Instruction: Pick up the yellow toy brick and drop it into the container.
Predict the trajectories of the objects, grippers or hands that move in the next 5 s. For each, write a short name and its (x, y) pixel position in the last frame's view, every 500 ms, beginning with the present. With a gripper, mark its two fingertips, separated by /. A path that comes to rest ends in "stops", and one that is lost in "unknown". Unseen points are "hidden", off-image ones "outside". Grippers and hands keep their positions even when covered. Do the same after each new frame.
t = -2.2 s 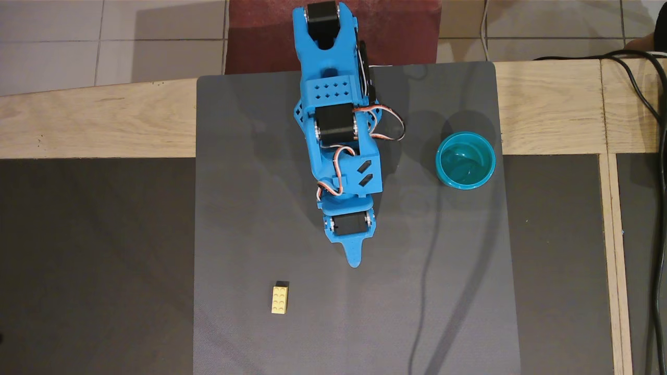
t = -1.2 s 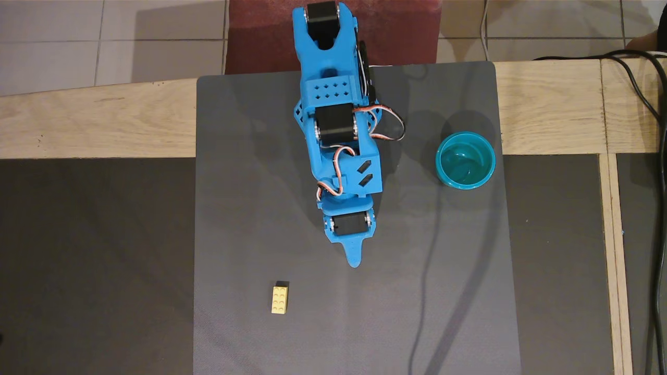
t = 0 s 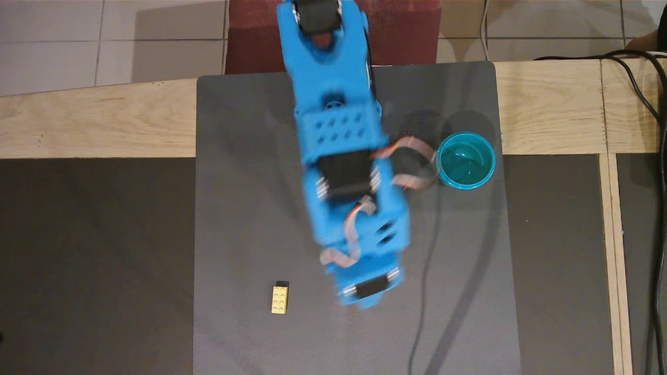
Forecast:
yellow toy brick: (279, 299) (279, 299) hidden (279, 299) (279, 299) (279, 299) (279, 299) (279, 299) (277, 299) (271, 305) (308, 316)
blue robot gripper: (366, 307)/(363, 297) (307, 293)/(303, 285) (292, 285)/(285, 280) (284, 273)/(270, 270) (298, 279)/(269, 276) (304, 283)/(267, 280) (297, 286)/(261, 282) (292, 290)/(256, 284) (293, 294)/(261, 291) (279, 298)/(264, 295) (317, 307)/(299, 304)

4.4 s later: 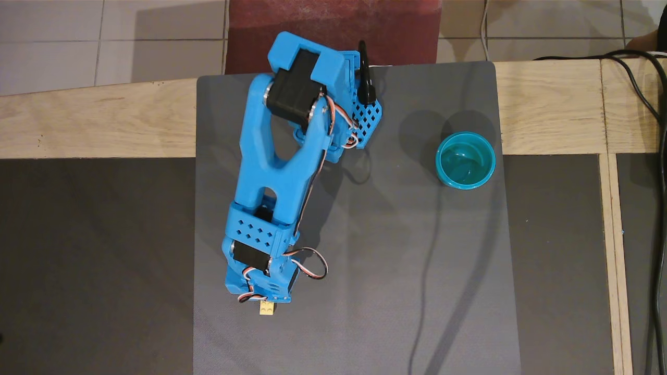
yellow toy brick: (268, 301) (285, 319) (402, 303) (488, 194) (474, 168) (465, 152) (455, 167) stops
blue robot gripper: (275, 295)/(261, 292) (293, 310)/(276, 307) (413, 292)/(391, 293) (495, 181)/(476, 187) (481, 157)/(463, 163) (472, 142)/(453, 148) (482, 142)/(454, 151) (379, 322)/(365, 306) (355, 302)/(348, 290) (330, 282)/(330, 273) (333, 272)/(333, 263)

